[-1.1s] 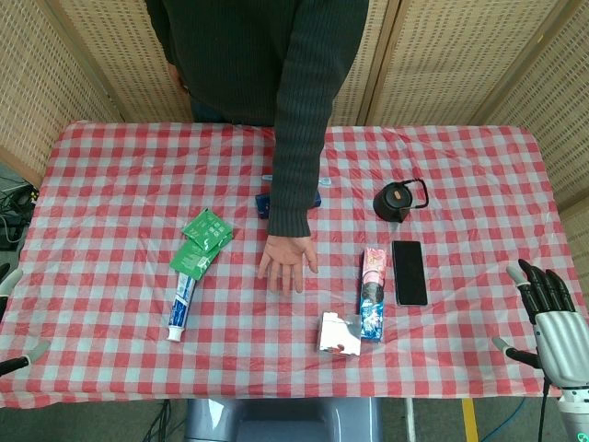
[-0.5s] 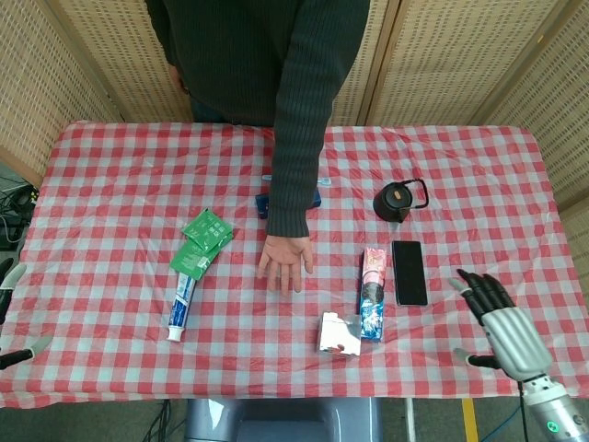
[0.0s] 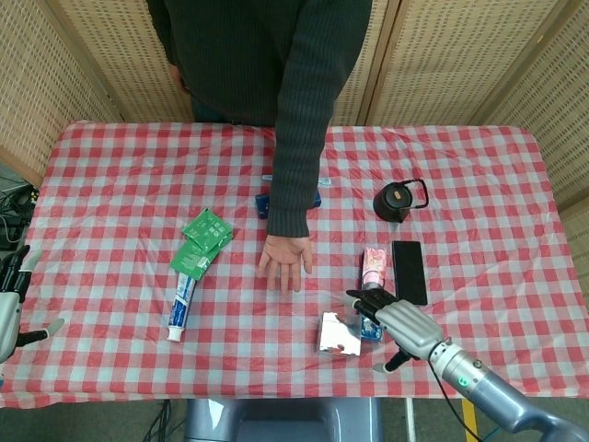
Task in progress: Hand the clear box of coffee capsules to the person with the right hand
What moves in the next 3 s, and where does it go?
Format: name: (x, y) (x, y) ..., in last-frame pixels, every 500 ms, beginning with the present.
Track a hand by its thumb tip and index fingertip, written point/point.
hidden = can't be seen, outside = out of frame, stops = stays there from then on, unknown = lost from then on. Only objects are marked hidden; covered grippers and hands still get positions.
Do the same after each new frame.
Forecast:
clear box of coffee capsules: (340, 334) (340, 334) (334, 332) (320, 305) (293, 284) (289, 271) (292, 268)
right robot hand: (375, 367)/(346, 297) (359, 365)/(327, 302) (341, 358)/(320, 305) (329, 334)/(308, 278) (301, 312)/(279, 256) (294, 299)/(271, 236) (330, 292)/(303, 213)
left robot hand: (62, 321)/(40, 253) (57, 317)/(34, 248) (57, 317)/(32, 247) (58, 315)/(34, 246) (57, 315)/(32, 245) (52, 314)/(26, 244) (52, 315)/(26, 246)
person's hand, right in image: (309, 273)/(297, 291) (312, 274)/(301, 292) (317, 274)/(306, 293) stops

